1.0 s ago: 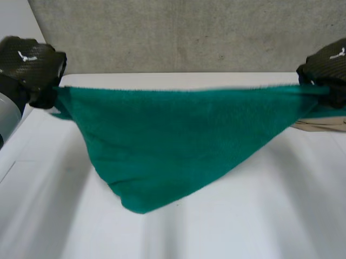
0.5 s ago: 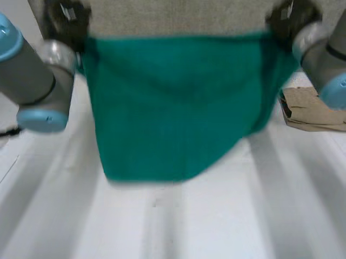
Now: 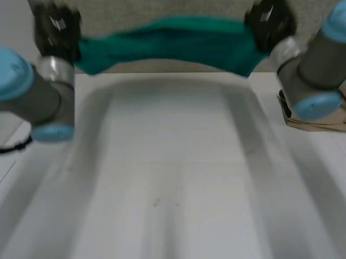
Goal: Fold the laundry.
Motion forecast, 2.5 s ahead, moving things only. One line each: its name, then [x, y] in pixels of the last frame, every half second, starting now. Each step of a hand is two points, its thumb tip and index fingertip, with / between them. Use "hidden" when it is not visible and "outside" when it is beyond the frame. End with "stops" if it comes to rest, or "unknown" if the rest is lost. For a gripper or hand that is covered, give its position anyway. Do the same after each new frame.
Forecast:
green towel: [176, 43] [169, 134] [175, 144] [180, 155] [180, 155] [195, 156]
left robot hand: [78, 55]/[79, 40] [79, 150]/[84, 136] [92, 134]/[99, 117] [105, 118]/[114, 98] [103, 133]/[110, 96] [101, 142]/[108, 96]
right robot hand: [259, 48]/[249, 30] [258, 155]/[244, 143] [261, 135]/[247, 119] [263, 115]/[250, 95] [281, 152]/[269, 119] [316, 170]/[305, 149]

